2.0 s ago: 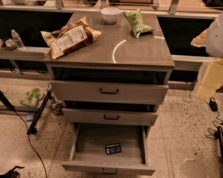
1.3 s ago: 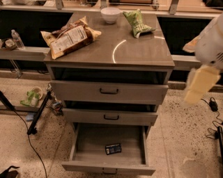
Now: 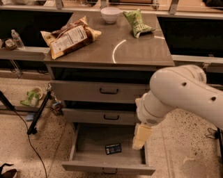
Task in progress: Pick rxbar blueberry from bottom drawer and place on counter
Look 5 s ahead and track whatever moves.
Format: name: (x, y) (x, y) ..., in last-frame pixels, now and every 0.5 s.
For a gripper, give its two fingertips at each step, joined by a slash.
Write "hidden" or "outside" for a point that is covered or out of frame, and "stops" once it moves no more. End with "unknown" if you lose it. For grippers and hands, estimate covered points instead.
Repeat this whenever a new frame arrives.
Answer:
robot gripper: (136, 101)/(137, 148) (137, 120)/(137, 163) (137, 126)/(137, 169) (130, 123)/(130, 162) (125, 122)/(122, 157) (119, 121)/(115, 153) (118, 121)/(113, 151) (120, 124)/(114, 153) (120, 129)/(114, 157) (120, 132)/(114, 159) (120, 132)/(114, 158)

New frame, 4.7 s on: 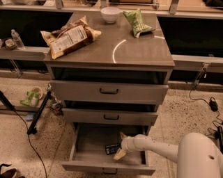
robot gripper: (121, 132)/(115, 159) (119, 132)/(114, 158) (118, 131)/(114, 156) (114, 132)/(113, 157) (111, 133)/(113, 158) (109, 139)/(112, 158) (107, 146)/(109, 155) (107, 147)/(109, 156) (108, 146)/(110, 155) (109, 144)/(111, 156) (110, 141)/(112, 158)

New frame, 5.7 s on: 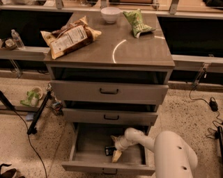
dark blue snack bar: (113, 150) (113, 150) (113, 150) (113, 149) (113, 149) (115, 148) (121, 146) (128, 146) (132, 146) (135, 139) (137, 135)
robot gripper: (111, 136)/(114, 162) (112, 137)/(113, 161) (112, 138)/(113, 160) (111, 139)/(111, 155) (111, 141)/(112, 153) (112, 142)/(112, 153) (118, 141)/(117, 150) (126, 140)/(123, 150) (130, 140)/(127, 151) (132, 134)/(129, 145) (134, 129)/(131, 140)

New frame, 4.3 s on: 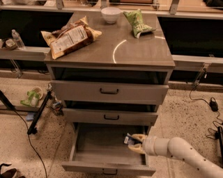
dark blue snack bar: (134, 141) (136, 136) (140, 134) (147, 133) (159, 128) (162, 125) (165, 100) (166, 72) (162, 57) (156, 50) (144, 44)
robot gripper: (131, 136)/(129, 147) (133, 131)/(131, 142) (137, 129)/(134, 140) (144, 126)/(141, 140) (156, 120)/(153, 137) (159, 116)/(157, 134) (161, 91)/(158, 109) (162, 63)/(158, 80) (159, 48)/(155, 66) (152, 42)/(150, 60) (139, 36)/(140, 53)

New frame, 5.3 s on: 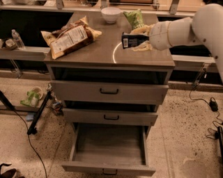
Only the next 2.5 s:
dark blue snack bar: (136, 40) (129, 39) (128, 47) (128, 55) stops
robot gripper: (131, 33)/(132, 49) (125, 31)/(127, 48) (124, 24)/(128, 52) (134, 13)/(135, 56) (160, 5)/(148, 54) (178, 0)/(156, 52)

